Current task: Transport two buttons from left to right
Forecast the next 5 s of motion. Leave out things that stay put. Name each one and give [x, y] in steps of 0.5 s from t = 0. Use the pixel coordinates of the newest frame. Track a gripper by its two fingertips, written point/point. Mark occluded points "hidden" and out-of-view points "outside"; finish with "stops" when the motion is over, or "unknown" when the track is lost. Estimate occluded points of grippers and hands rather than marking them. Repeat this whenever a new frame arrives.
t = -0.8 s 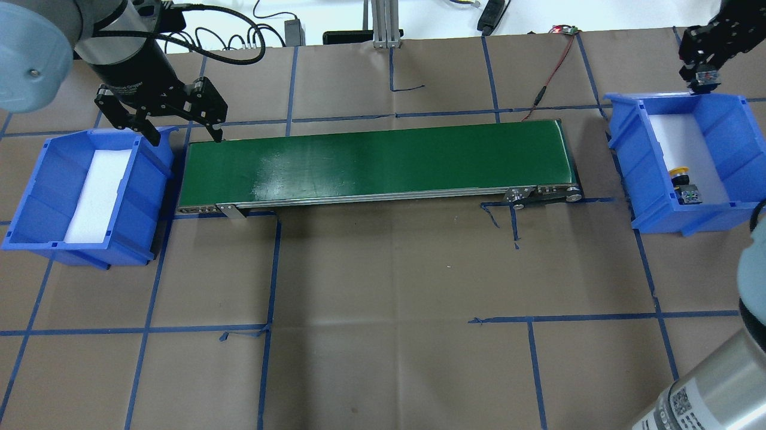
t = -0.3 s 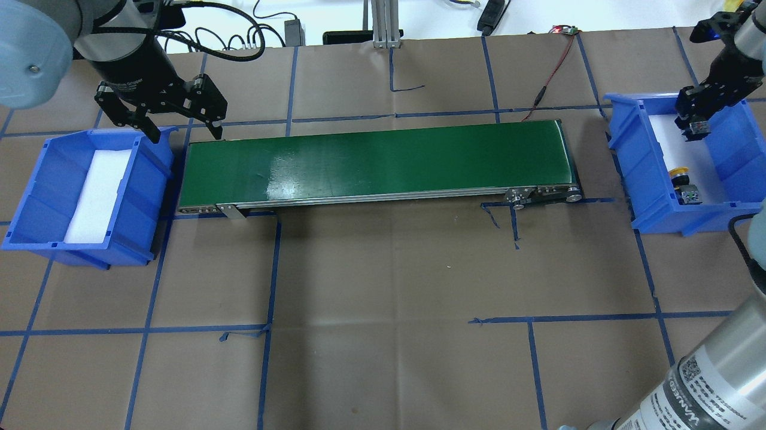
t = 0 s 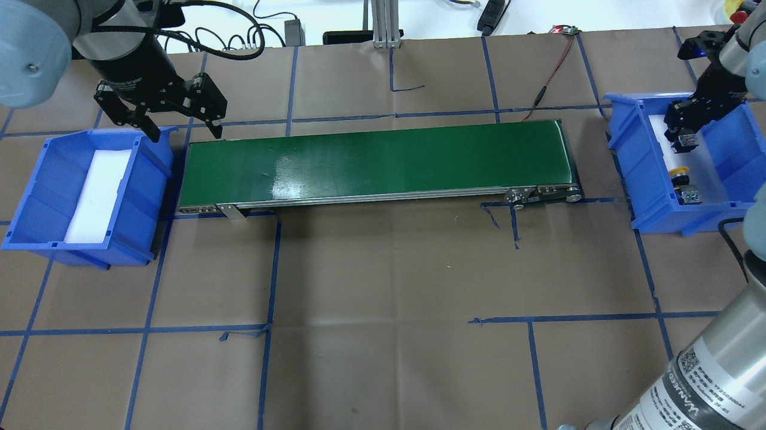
robot's right gripper: [672, 135]/[690, 131] [664, 144]/[682, 141] [654, 137]/[687, 131] [666, 119]/[707, 111] [668, 84]/[714, 73] [588, 86]/[645, 85] [509, 129]/[572, 133] [504, 157]/[568, 161] stops

